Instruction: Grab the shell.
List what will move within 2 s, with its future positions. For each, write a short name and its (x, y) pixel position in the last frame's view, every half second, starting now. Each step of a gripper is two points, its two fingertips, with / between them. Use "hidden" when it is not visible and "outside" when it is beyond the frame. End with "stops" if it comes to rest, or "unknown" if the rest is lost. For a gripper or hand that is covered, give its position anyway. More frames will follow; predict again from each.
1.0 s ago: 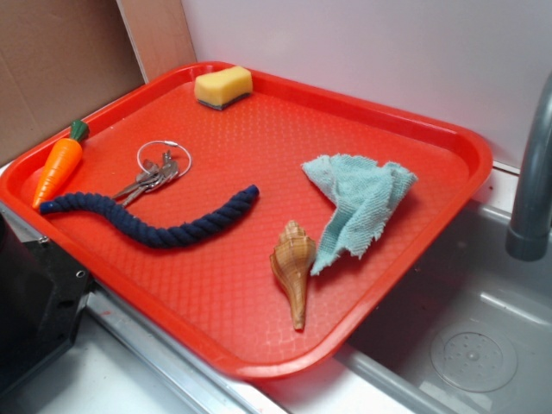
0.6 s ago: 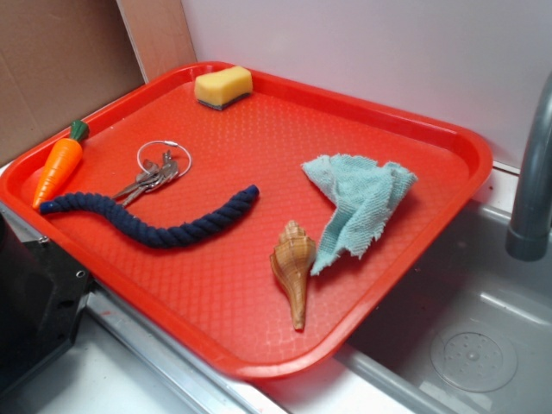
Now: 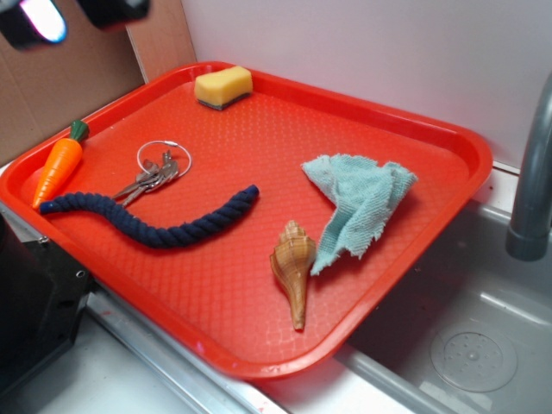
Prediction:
brown spiral seashell: (293, 267) (293, 267) (293, 267) (284, 269) (260, 241)
robot's right gripper: (62, 41)/(128, 21) (182, 153)/(260, 134) (238, 236)/(316, 229) (272, 276)/(348, 277) (259, 265)/(318, 267)

